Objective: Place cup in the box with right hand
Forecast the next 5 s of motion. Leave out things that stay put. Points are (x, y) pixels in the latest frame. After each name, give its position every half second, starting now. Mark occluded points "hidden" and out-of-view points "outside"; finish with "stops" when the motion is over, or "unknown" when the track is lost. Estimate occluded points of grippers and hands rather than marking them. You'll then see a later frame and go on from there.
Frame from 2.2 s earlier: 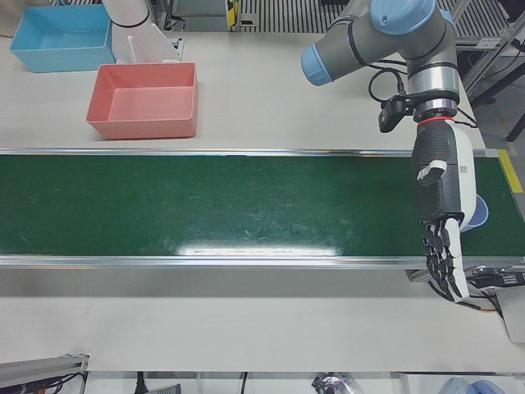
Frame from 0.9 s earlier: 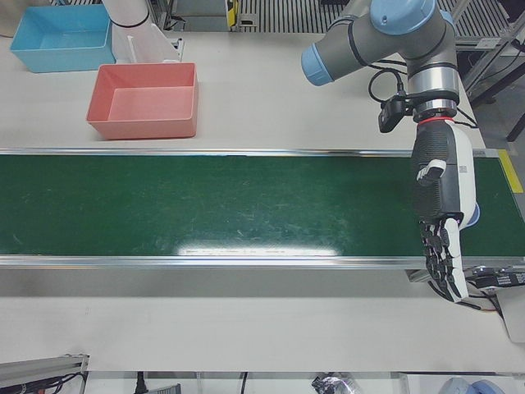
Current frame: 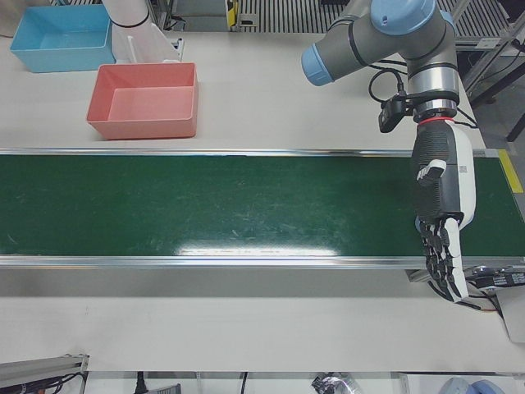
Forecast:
blue plastic cup: (445, 213) (441, 213) (438, 213) (435, 213) (432, 213) (430, 213) (427, 213) (424, 213) (421, 213) (418, 213) (415, 213)

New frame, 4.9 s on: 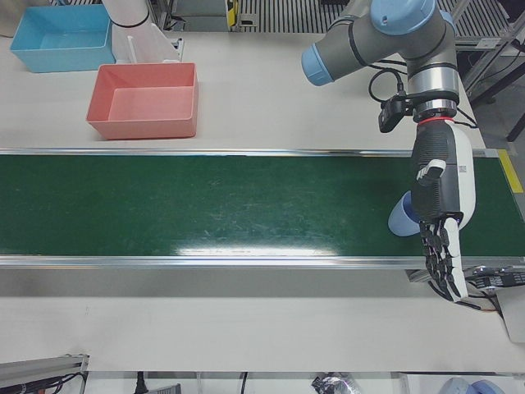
blue plastic cup: (415, 213) (412, 213) (409, 213) (406, 213) (403, 213) (400, 213) (397, 213) (395, 213) (392, 213) (390, 213) (387, 213)

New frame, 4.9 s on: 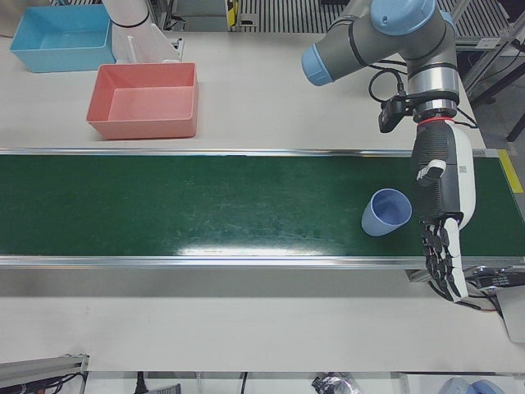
blue plastic cup: (387, 213) (384, 213) (381, 213) (378, 212) (375, 212) (372, 212) (369, 212) (366, 212) (363, 212) (360, 212) (357, 212)

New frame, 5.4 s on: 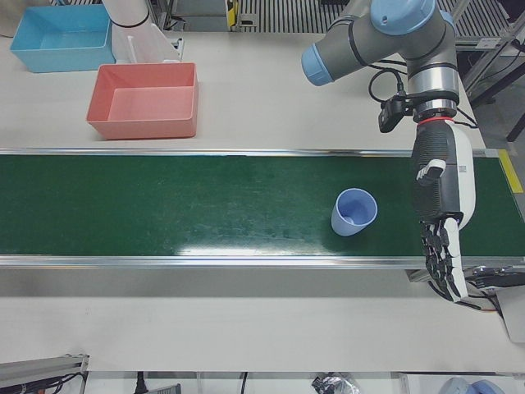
blue plastic cup: (354, 212) (351, 212) (348, 212) (345, 212) (342, 212) (339, 212) (336, 212) (332, 212) (329, 212) (326, 212) (323, 212)

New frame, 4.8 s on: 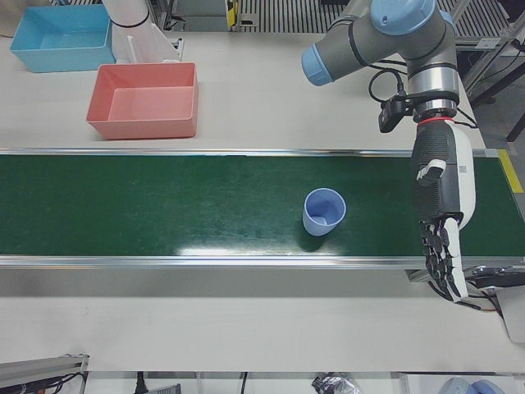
blue plastic cup: (324, 212) (321, 212) (318, 212) (315, 212) (312, 212) (308, 212) (305, 212) (302, 212) (300, 212) (296, 212) (293, 212)

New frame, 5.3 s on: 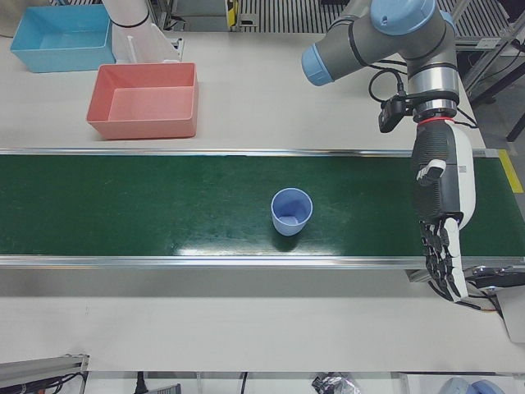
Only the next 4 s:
blue plastic cup: (291, 212) (289, 212) (286, 212) (284, 212) (281, 212) (279, 212) (276, 212) (274, 212) (272, 212)

